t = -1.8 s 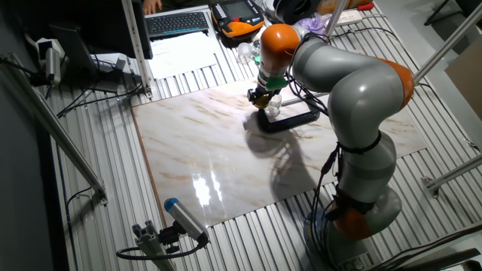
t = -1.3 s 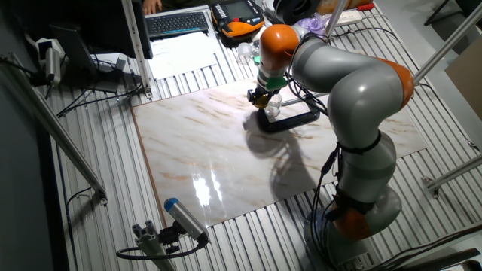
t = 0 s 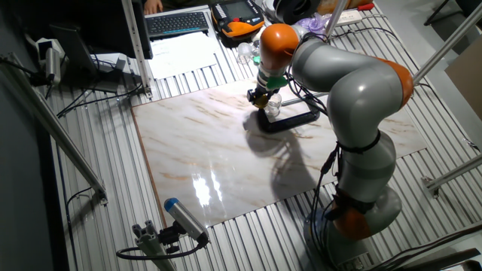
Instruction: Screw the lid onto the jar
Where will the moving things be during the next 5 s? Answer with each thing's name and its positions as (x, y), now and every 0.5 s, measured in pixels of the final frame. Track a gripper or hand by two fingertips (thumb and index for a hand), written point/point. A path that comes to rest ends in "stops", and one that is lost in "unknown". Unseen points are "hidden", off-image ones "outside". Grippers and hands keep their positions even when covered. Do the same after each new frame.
gold jar lid: (261, 102) (261, 102) (261, 102) (261, 102) (261, 102) (261, 102) (261, 102) (263, 101) (266, 99) (269, 98) (272, 96)
gripper: (253, 102)/(266, 98) (253, 102)/(267, 98) (253, 102)/(266, 98) (253, 102)/(266, 98) (253, 102)/(266, 97) (253, 102)/(266, 98) (253, 102)/(266, 97) (253, 102)/(267, 97) (257, 100)/(270, 95) (263, 97)/(276, 92) (265, 96)/(278, 91)

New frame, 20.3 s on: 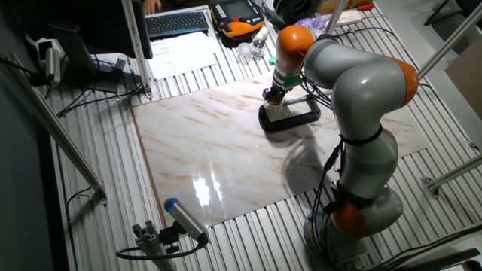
human hand: (160, 9)/(153, 13) (160, 9)/(153, 13) (160, 9)/(153, 13) (160, 9)/(153, 13) (160, 9)/(153, 13) (160, 9)/(153, 13) (160, 9)/(153, 13) (160, 9)/(153, 13) (172, 7)/(166, 11) outside outside

